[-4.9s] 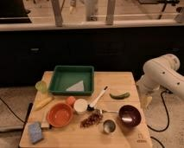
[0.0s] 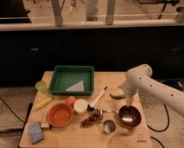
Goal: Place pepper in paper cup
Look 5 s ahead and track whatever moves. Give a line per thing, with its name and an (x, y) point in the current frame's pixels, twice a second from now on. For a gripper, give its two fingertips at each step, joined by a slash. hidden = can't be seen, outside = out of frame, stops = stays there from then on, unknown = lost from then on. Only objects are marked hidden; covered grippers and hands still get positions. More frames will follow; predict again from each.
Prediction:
robot's right gripper: (130, 104)/(121, 87) (132, 100)/(122, 83) (130, 99)/(120, 82) (128, 100)/(119, 84) (128, 102)/(120, 87) (130, 105)/(122, 90) (129, 105)/(120, 90) (127, 102)/(123, 95) (126, 99)/(125, 98) (127, 98)/(127, 97) (128, 98)/(127, 97)

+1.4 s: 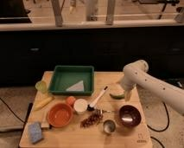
robot's right gripper: (128, 100)/(119, 84) (128, 102)/(120, 87) (129, 104)/(122, 89) (129, 105)/(121, 90) (128, 103)/(122, 94) (126, 99)/(125, 98) (127, 97)/(127, 96) (128, 97)/(128, 96) (128, 98)/(127, 97) (127, 98)/(126, 97) (126, 98)/(124, 97)

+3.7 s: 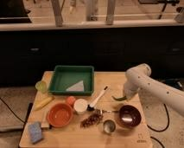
green pepper: (122, 98) (120, 98) (118, 98) (116, 98) (114, 98) (113, 97) (111, 97) (109, 97) (107, 97) (106, 97) (104, 97)
robot's right gripper: (128, 98)/(127, 97) (128, 98)/(127, 97) (126, 98)/(125, 97) (125, 99)/(122, 96) (123, 98)/(119, 95) (119, 98)/(115, 95) (118, 98)/(112, 94) (116, 98)/(111, 94) (114, 97)/(110, 94) (112, 95)/(109, 93) (112, 94)/(108, 92)

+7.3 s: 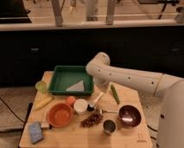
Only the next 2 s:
green pepper: (115, 94) (117, 97) (116, 96) (117, 98) (117, 100)
robot's right gripper: (109, 93)/(102, 90) (115, 94)/(98, 87) (118, 95)/(101, 88) (120, 95)/(103, 88) (122, 97)/(107, 87)

